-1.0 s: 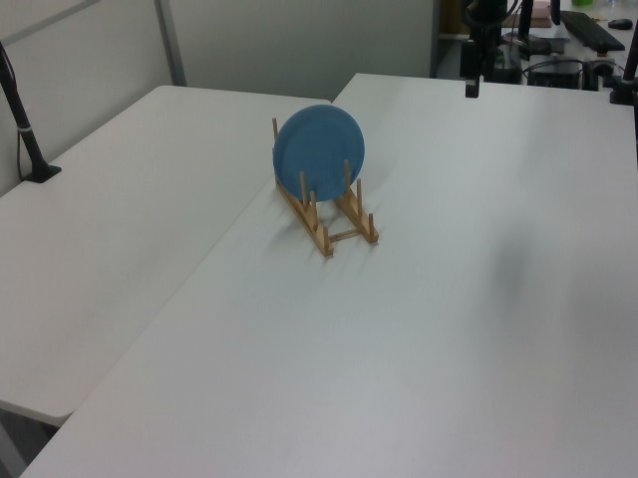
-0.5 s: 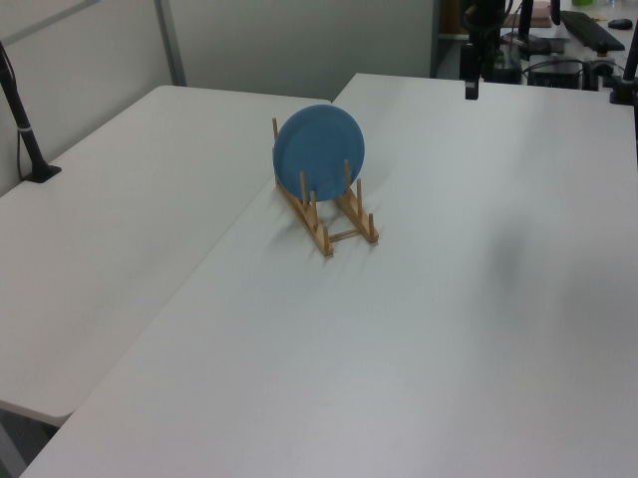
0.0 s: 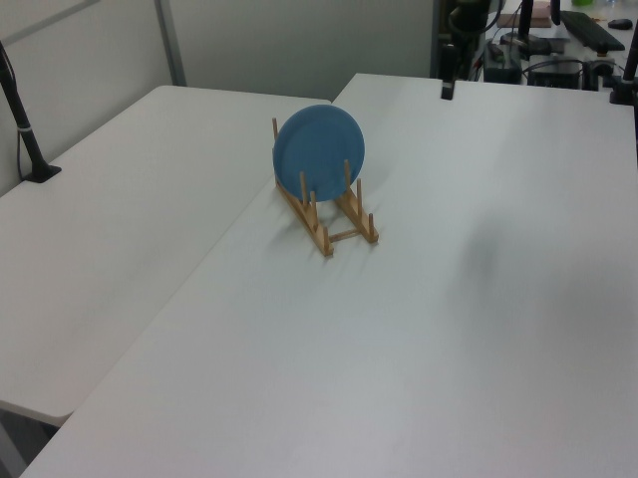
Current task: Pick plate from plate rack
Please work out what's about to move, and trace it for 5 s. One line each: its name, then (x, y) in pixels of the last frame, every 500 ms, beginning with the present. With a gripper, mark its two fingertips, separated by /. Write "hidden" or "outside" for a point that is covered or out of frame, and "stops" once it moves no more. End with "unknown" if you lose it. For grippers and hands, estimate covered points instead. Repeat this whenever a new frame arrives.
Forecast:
blue plate: (319, 152) (319, 152) (319, 152) (319, 152) (318, 151) (314, 136) (314, 107) (328, 106) (371, 145) (438, 206) (476, 246)
gripper: (461, 79)/(445, 98) (407, 76)/(389, 95) (375, 103)/(360, 119) (362, 113)/(350, 126) (353, 118)/(349, 123) (351, 113)/(350, 114) (352, 71)/(351, 72) (366, 83)/(365, 84) (401, 112)/(400, 113) (444, 171)/(444, 173) (463, 212)/(463, 213)

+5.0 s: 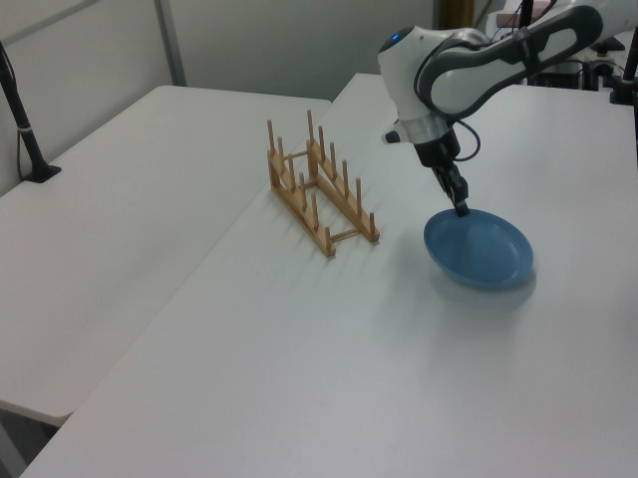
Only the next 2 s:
gripper: (463, 213)/(464, 214) (460, 208)/(469, 218) (448, 148)/(451, 172) (462, 84)/(447, 109) unknown

